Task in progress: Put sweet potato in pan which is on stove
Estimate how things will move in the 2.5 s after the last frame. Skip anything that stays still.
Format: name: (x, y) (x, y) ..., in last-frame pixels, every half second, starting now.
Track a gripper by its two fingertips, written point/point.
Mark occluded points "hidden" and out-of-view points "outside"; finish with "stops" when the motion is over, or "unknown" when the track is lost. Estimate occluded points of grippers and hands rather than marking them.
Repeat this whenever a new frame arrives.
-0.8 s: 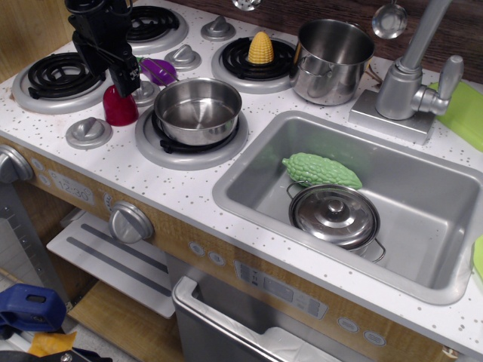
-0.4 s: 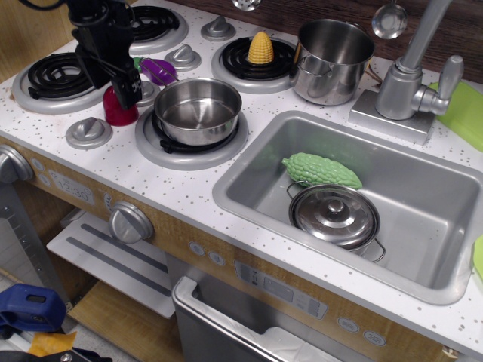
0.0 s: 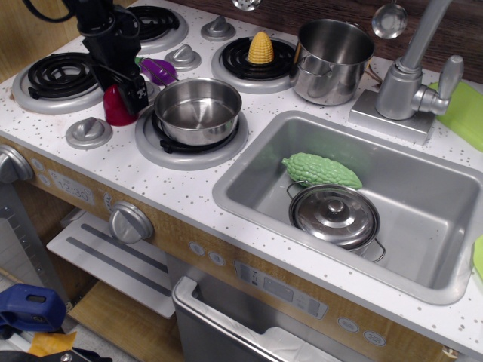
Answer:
red toy sweet potato: (120, 106) (119, 104) (121, 89) (128, 69) (168, 69) (182, 85)
black robot gripper: (108, 93)/(136, 113) (109, 96)/(136, 114) (112, 83)/(140, 101) (119, 65)/(148, 84) (158, 69)/(188, 83) (169, 87)/(202, 98)

